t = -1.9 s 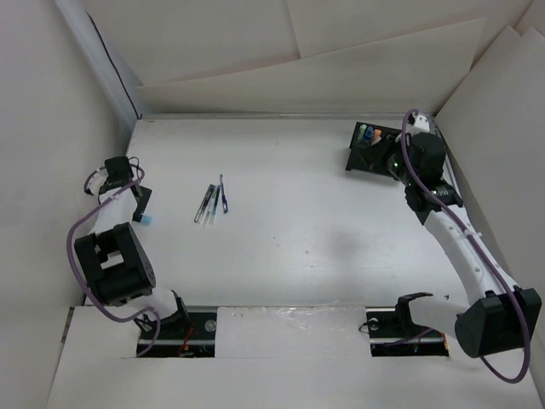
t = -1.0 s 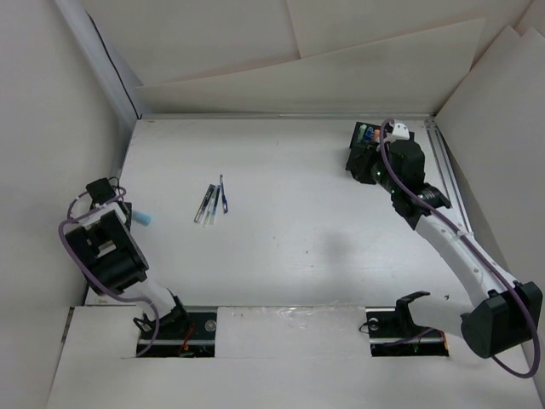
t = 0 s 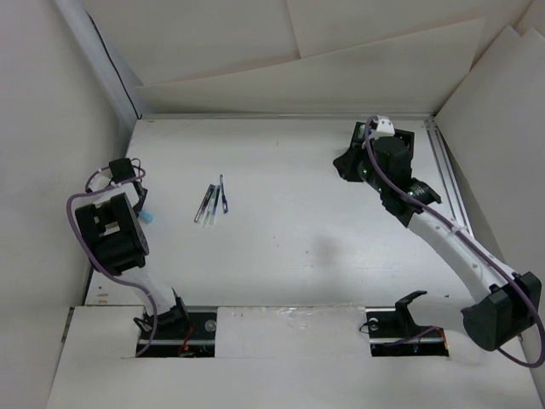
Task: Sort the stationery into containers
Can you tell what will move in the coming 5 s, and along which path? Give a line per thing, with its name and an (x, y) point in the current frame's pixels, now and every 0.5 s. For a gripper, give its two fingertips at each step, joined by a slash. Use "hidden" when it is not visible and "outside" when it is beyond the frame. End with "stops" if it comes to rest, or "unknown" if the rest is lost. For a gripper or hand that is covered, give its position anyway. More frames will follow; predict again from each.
light blue highlighter: (139, 210) (138, 211) (150, 208) (214, 178) (255, 189) (284, 196) (286, 198) (318, 168) (363, 129) (368, 127) (362, 136)
left gripper: (136, 214)/(141, 207) (138, 215)/(141, 207) (148, 214)/(153, 205) (212, 183)/(217, 176) (256, 193)/(260, 188) (287, 199)/(290, 194) (288, 201)/(291, 196) (294, 194)/(270, 177) stops
right gripper: (334, 164)/(336, 159) (354, 150)/(358, 141) (359, 148)/(363, 140) (323, 152)/(339, 166) (302, 163)/(317, 174) (285, 176)/(298, 182) (284, 177)/(291, 183) (323, 148)/(329, 155) (371, 113)/(376, 119) (370, 114)/(377, 118) (357, 129)/(364, 133)

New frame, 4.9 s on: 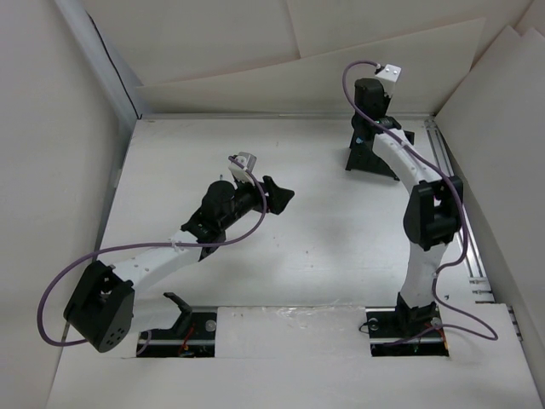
light blue highlighter: (362, 136) hidden hidden hidden hidden hidden (374, 142) stops
blue grip pen: (223, 194) (223, 194) (223, 194) hidden hidden hidden hidden hidden hidden (267, 190) (282, 196)
dark grey pen: hidden hidden hidden (203, 203) (203, 203) hidden hidden hidden hidden (185, 202) (183, 203)
left gripper: (295, 193)/(267, 176) (294, 193)/(267, 176) (292, 193)/(266, 176) (276, 192)/(258, 173) (261, 196)/(251, 181) (244, 203)/(235, 192) (233, 207)/(224, 201) (236, 207)/(230, 202) (253, 205)/(248, 200) (268, 206)/(264, 201) (280, 212)/(277, 206)
right gripper: (358, 129)/(364, 132) (355, 133)/(363, 137) (348, 143)/(361, 147) (356, 149)/(370, 155) (342, 176)/(352, 180) (336, 191)/(343, 196) (335, 196)/(341, 201) (332, 196)/(338, 201) (317, 195)/(325, 203) (305, 192)/(313, 200) (296, 184)/(304, 190)

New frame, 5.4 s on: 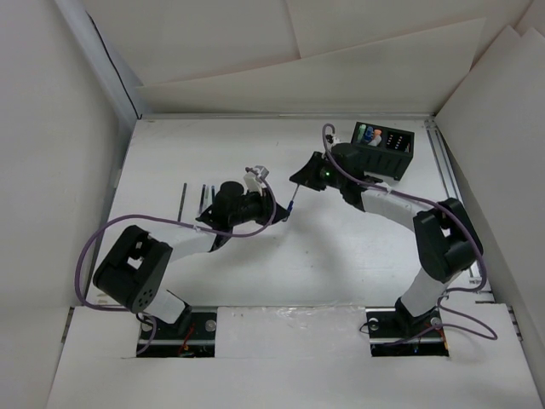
blue grip pen: (292, 201) (327, 177) (383, 141) (402, 140) stops
dark grey pen: (182, 203) (182, 203) (182, 203) (182, 203) (181, 203) (181, 203) (181, 203) (181, 203) (182, 197) (182, 191) (219, 187)
left gripper: (289, 216)/(286, 210) (295, 215)/(273, 190) (293, 212)/(270, 188) (284, 209)/(264, 185) (265, 204)/(250, 180) (242, 196)/(224, 184) (219, 189)/(196, 191) (196, 182)/(169, 197) (192, 183)/(172, 192) (187, 183)/(175, 188) (222, 183)/(216, 182)
right gripper: (290, 178)/(297, 183) (331, 154)/(338, 161) (393, 123)/(399, 129) (401, 123)/(412, 132) (394, 115)/(417, 136) (387, 131)/(405, 150) (379, 153)/(391, 165) (371, 173)/(378, 180) (369, 172)/(376, 179) (366, 170)/(373, 178) (350, 168)/(361, 179)

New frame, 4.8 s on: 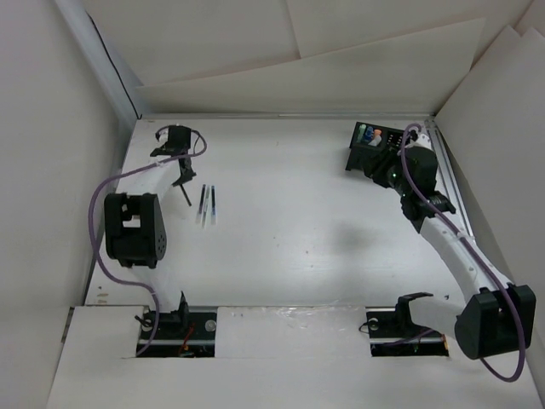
dark grey pen: (182, 188) (268, 186) (294, 198) (298, 201) (311, 190) (383, 137) (402, 132) (399, 141) hidden hidden hidden
left gripper: (184, 184)/(177, 186) (271, 181)/(266, 177) (297, 194)/(294, 189) (303, 196)/(297, 189) (309, 196)/(285, 171) (302, 196)/(278, 174) (299, 199)/(277, 176) (294, 200)/(274, 177) (269, 201)/(251, 183) (245, 201)/(228, 189) (231, 203)/(215, 196)
right gripper: (364, 170)/(372, 178) (330, 166)/(346, 181) (300, 174)/(317, 183) (298, 177)/(305, 183) (312, 166)/(319, 173) (395, 118)/(400, 126) (411, 119)/(417, 125) (396, 132)/(403, 137) (381, 148)/(387, 154) (365, 165)/(372, 171) (355, 174)/(362, 181)

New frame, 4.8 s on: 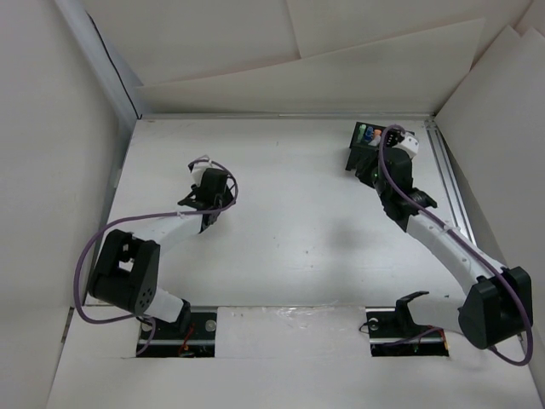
clear dark blue pen: hidden hidden hidden hidden (230, 203) hidden hidden (239, 203) (262, 203) (279, 207) (282, 210)
left gripper: (232, 202)/(216, 193) (229, 206)/(213, 201) (228, 208)/(214, 206) (231, 205)/(224, 205) (233, 209)/(227, 207) (236, 210)/(230, 208) (237, 208)/(231, 207) (241, 207)/(235, 205) (264, 209)/(260, 205) (281, 211)/(278, 206) (285, 211)/(281, 207)
right gripper: (356, 174)/(363, 181) (354, 175)/(361, 182) (353, 176)/(360, 183) (350, 177)/(357, 184) (347, 179)/(353, 185) (343, 180)/(350, 187) (340, 181)/(348, 188) (324, 176)/(333, 185) (297, 180)/(308, 190) (284, 189)/(296, 196) (279, 188)/(288, 194)

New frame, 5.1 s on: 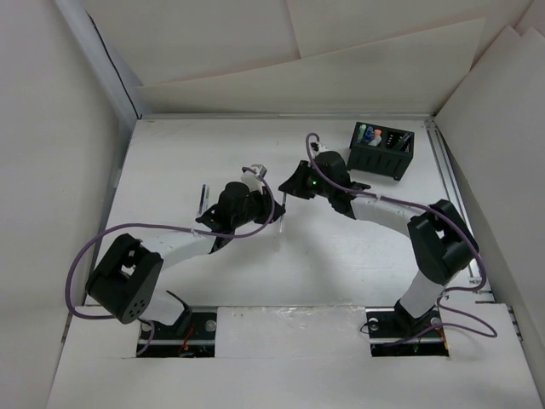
clear dark blue pen: (283, 210) (328, 171) (386, 135) hidden hidden hidden (403, 141) stops
clear dark green pen: (201, 204) (201, 204) (201, 204) (201, 204) (201, 204) hidden hidden hidden hidden (209, 205) (224, 207)
left gripper: (285, 211)/(282, 207) (294, 205)/(273, 188) (293, 205)/(268, 183) (277, 205)/(256, 180) (255, 203)/(242, 173) (230, 200)/(212, 189) (226, 202)/(202, 206) (221, 205)/(201, 209) (218, 206)/(203, 209) (214, 207)/(207, 207) (229, 206)/(222, 207)
right gripper: (278, 187)/(286, 193) (332, 149)/(338, 155) (391, 123)/(397, 128) (400, 122)/(413, 132) (392, 120)/(417, 140) (376, 158)/(387, 169) (375, 168)/(384, 177) (376, 169)/(385, 177) (379, 170)/(387, 178) stops

